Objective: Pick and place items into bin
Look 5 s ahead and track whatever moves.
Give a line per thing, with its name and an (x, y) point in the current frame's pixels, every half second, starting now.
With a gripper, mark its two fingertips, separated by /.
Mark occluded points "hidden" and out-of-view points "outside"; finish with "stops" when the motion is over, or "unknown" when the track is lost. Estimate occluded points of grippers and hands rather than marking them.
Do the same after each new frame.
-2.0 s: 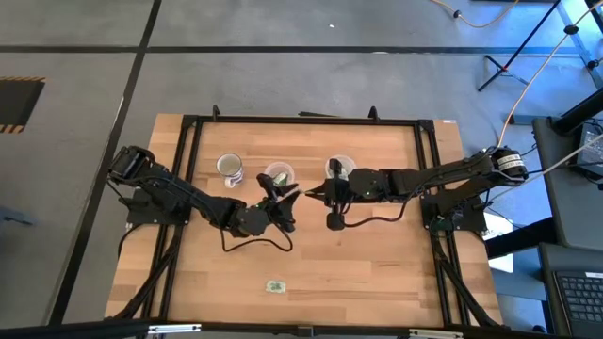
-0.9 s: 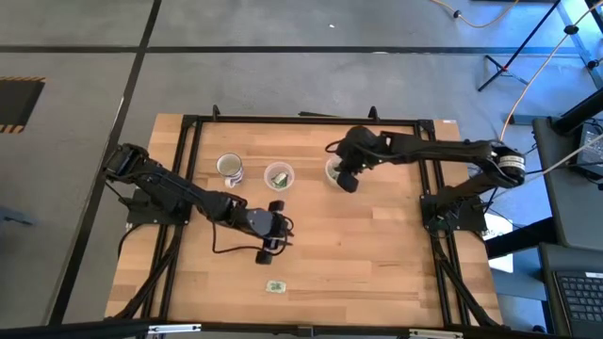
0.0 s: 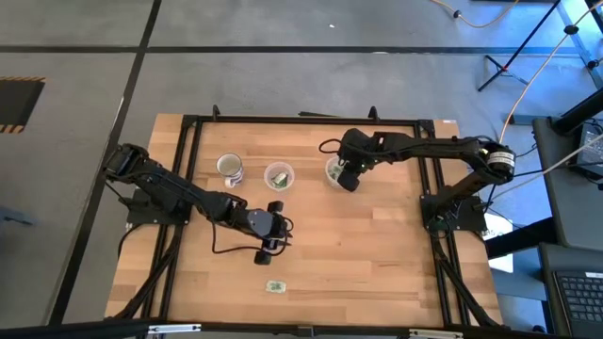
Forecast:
green and white packet: (275, 286) (275, 286) (275, 286) (275, 286) (277, 284) (282, 268) (289, 245) (299, 198) (297, 192) stops
robot's left gripper: (292, 238)/(290, 244) (283, 256)/(280, 262) (274, 278)/(271, 285) (272, 282)/(270, 289) (270, 283)/(269, 285) (269, 282)/(269, 282) (285, 239)/(285, 239) (296, 197)/(296, 197) (293, 192)/(293, 192) stops
robot's right gripper: (344, 171)/(344, 170) (343, 173)/(346, 168) (340, 171)/(343, 166) (340, 171)/(343, 166) (340, 171)/(343, 166) (335, 166)/(338, 161) (328, 180)/(329, 174) (313, 197)/(314, 190) (308, 197)/(309, 189) (305, 195)/(306, 188) (302, 194)/(302, 188)

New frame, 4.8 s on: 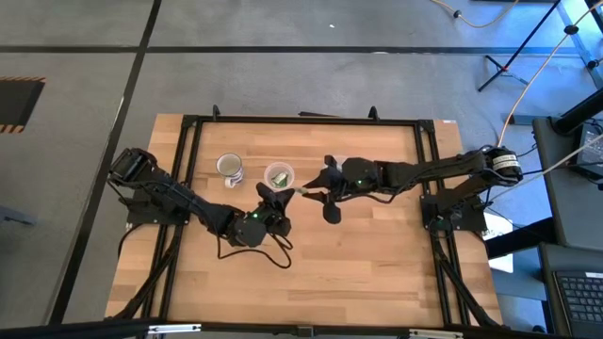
green and white packet: (299, 190) (301, 189) (319, 178) (332, 171) (336, 171) stops
robot's left gripper: (294, 190)/(294, 190) (294, 190)/(294, 190) (292, 190)/(295, 196) (298, 221)/(297, 228) (290, 217)/(289, 224) (291, 209)/(288, 215) (275, 206)/(272, 212) (259, 197)/(257, 203) (249, 192)/(248, 198) (240, 185)/(239, 191) (234, 180)/(234, 186)
robot's right gripper: (303, 196)/(303, 188) (302, 192)/(302, 191) (307, 190)/(307, 190) (337, 168)/(337, 168) (342, 173)/(342, 172) (343, 173)/(343, 173) (346, 172)/(349, 166) (350, 161)/(355, 152) (366, 166)/(371, 156) (377, 173)/(381, 163) (390, 171)/(393, 161)

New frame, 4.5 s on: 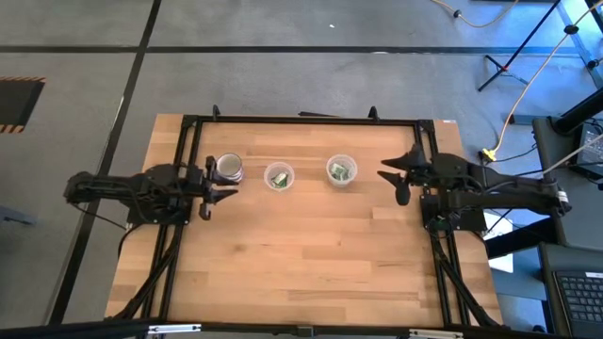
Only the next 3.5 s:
robot's right gripper: (377, 173)/(381, 163) (390, 171)/(393, 161) (384, 174)/(387, 164) (380, 176)/(383, 166) (377, 178)/(380, 168) stops

